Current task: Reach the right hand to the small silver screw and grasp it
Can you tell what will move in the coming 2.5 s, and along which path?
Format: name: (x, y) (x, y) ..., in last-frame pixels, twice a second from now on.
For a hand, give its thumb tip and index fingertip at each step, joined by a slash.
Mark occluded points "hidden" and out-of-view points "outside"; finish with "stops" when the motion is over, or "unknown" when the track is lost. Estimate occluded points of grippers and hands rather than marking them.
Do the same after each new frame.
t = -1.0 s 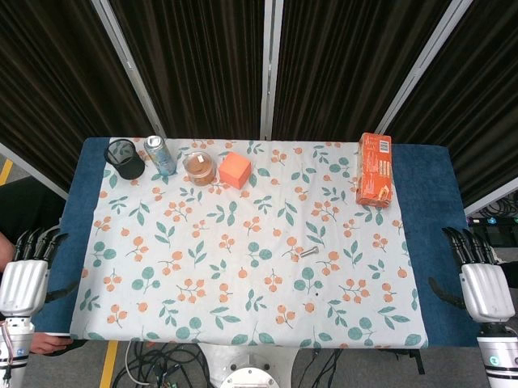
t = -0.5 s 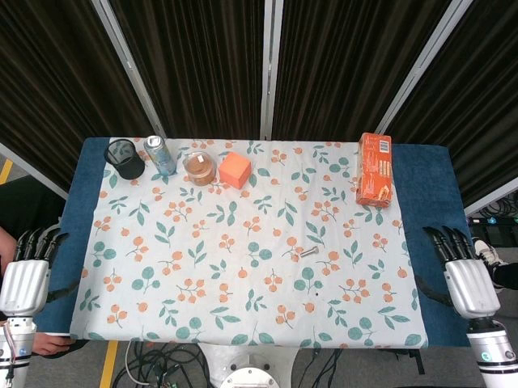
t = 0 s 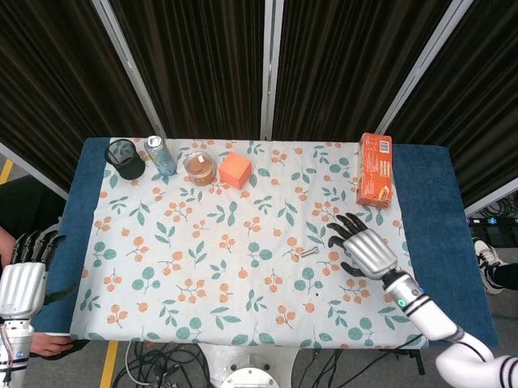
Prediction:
right robot hand: (342, 264)/(329, 246) (312, 257)/(303, 247) (306, 258)/(300, 251) (303, 256)/(299, 251) (307, 251)/(304, 245) (308, 253)/(299, 236)

